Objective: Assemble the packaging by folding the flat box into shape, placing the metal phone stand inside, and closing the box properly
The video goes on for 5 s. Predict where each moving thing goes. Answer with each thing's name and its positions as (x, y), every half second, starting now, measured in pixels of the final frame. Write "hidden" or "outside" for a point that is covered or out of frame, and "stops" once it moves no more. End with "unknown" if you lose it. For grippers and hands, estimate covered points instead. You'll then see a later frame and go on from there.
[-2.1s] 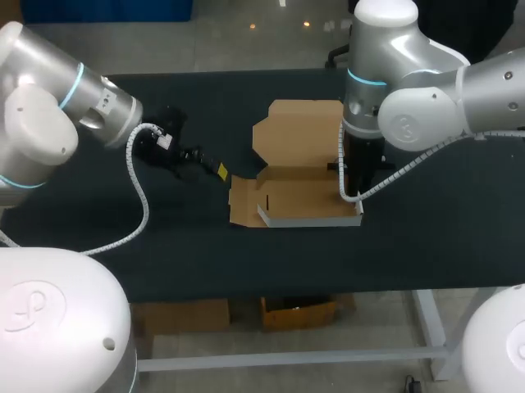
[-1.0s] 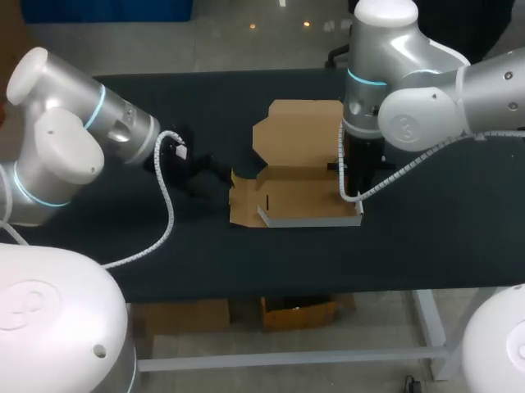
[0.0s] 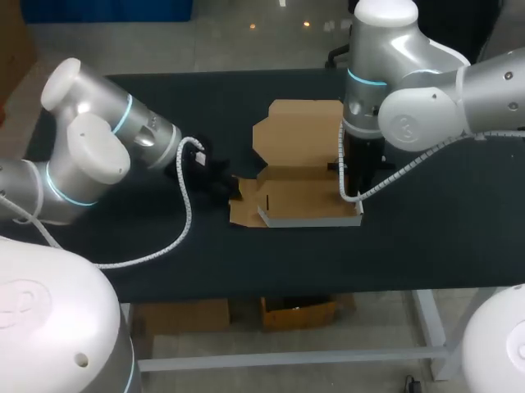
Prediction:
robot's left gripper: (234, 193) (239, 191) (253, 181) (261, 179) (253, 178) (227, 176) (213, 184) (221, 191) (233, 189) (243, 188) (256, 184)

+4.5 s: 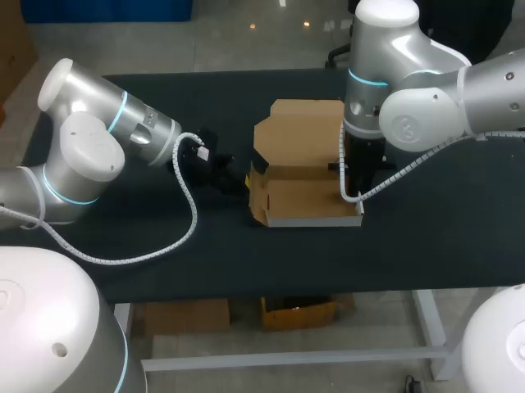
robot's left gripper: (243, 188) (256, 184) (269, 185) (272, 187) (269, 188) (269, 187) (266, 189) (265, 192) stops
robot's right gripper: (361, 197) (361, 197) (361, 197) (361, 197) (361, 197) (361, 197) (361, 197) (360, 197) (360, 197) (360, 197) (365, 186)

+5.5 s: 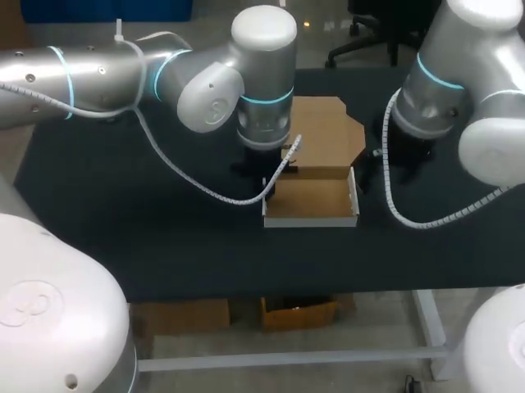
cardboard box: (308, 162) (307, 162) (306, 162) (303, 161) (300, 160) (297, 160) stops
robot's left gripper: (262, 193) (262, 194) (260, 193) (259, 192) (257, 191) (253, 190) (251, 191) (253, 190) (254, 192) (252, 187) (231, 183)
robot's right gripper: (385, 183) (409, 180) (417, 181) (434, 188) (463, 194) (468, 194) (469, 194) (467, 193) (466, 193) (467, 192) (473, 189)

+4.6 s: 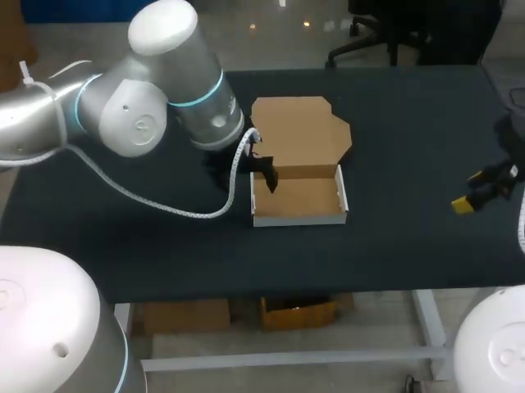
robot's left gripper: (250, 186) (226, 184) (195, 186) (173, 184) (161, 181) (160, 183) (157, 185) (155, 187) (153, 187) (148, 188) (144, 188)
robot's right gripper: (468, 192) (474, 189) (486, 191) (500, 193) (519, 200) (522, 206) stops

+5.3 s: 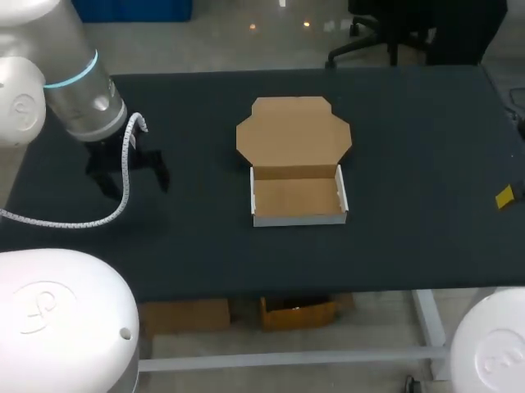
robot's left gripper: (140, 188) (135, 188) (130, 183) (130, 182) (130, 182) (129, 181) (127, 177) (124, 171) (121, 163) (119, 151) (114, 141)

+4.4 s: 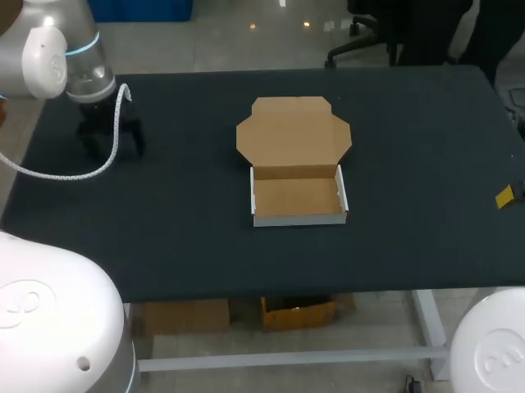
robot's left gripper: (119, 153) (115, 143) (113, 137) (113, 135) (112, 131) (112, 126) (111, 122) (109, 118) (107, 115) stops

